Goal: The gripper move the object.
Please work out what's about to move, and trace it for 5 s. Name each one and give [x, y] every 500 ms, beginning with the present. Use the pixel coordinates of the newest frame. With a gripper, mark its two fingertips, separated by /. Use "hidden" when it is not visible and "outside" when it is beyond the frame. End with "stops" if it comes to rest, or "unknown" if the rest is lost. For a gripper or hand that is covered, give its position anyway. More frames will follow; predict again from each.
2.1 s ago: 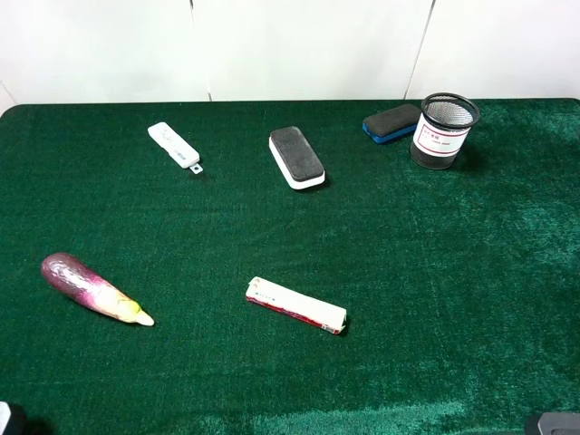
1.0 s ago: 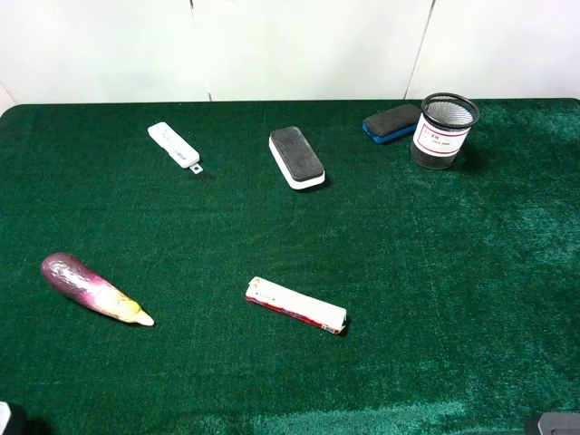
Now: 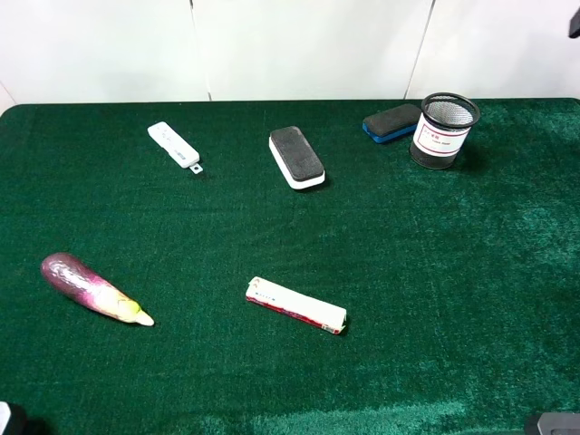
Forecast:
black mesh pen holder with white label: [443, 130] [443, 130] [443, 130] [443, 130] [443, 130] [443, 130] [443, 130] [443, 132] [443, 132] [457, 105] [472, 79]
black robot gripper: [572, 36]/[578, 50] [523, 49]/[571, 61] [478, 86]/[547, 96] [455, 106]/[517, 114] [442, 127]/[498, 134] [438, 137]/[485, 144] [448, 137]/[474, 142] [457, 139]/[465, 141] [458, 139]/[465, 141] [473, 112]/[481, 115] [489, 89]/[497, 93]

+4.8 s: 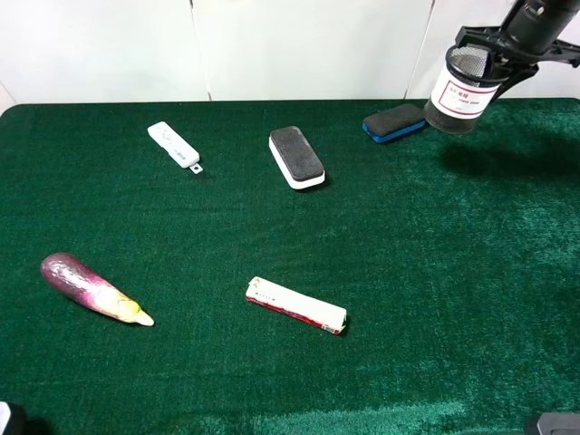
black mesh pen holder with white label: [465, 88] [480, 68] [446, 88] [401, 133] [388, 168] [374, 203] [361, 238] [363, 251] stops
black robot gripper: [482, 96]/[490, 100] [497, 79]/[506, 83] [465, 94]/[474, 98] [415, 135]/[424, 135] [402, 170]/[409, 168] [388, 205]/[395, 202] [374, 240]/[381, 236] [376, 252]/[385, 247] [370, 254]/[393, 242] [352, 258]/[410, 231] [351, 216]/[416, 185]

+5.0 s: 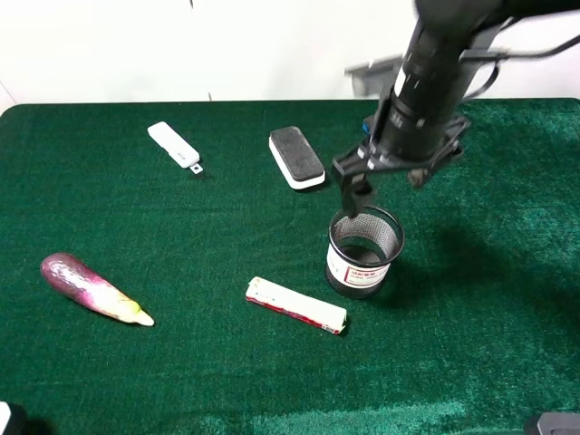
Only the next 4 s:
black robot gripper: [351, 216]/[416, 185] [392, 190]/[469, 155] [442, 143]/[535, 117] [528, 184]/[578, 154] outside outside outside outside outside

